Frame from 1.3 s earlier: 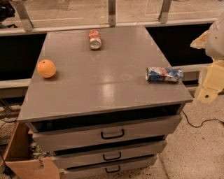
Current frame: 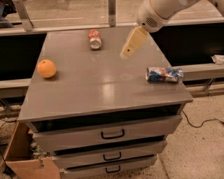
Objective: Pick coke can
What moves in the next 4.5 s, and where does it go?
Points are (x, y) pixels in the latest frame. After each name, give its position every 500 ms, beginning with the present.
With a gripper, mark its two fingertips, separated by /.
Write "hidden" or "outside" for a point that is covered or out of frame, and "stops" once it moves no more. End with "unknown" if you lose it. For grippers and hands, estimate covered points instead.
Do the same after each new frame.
red coke can: (95, 40) (95, 40) (95, 40) (95, 40) (95, 40) (95, 39) (95, 38) (97, 37) (101, 31) (104, 23)
robot gripper: (125, 58)/(122, 55) (120, 58)/(117, 55) (106, 57)/(104, 53) (97, 53)/(95, 50) (87, 50)/(86, 46) (88, 48)/(89, 43) (89, 46)/(92, 40) (92, 44)/(96, 37) (96, 39)/(100, 30) (101, 32)/(103, 22)

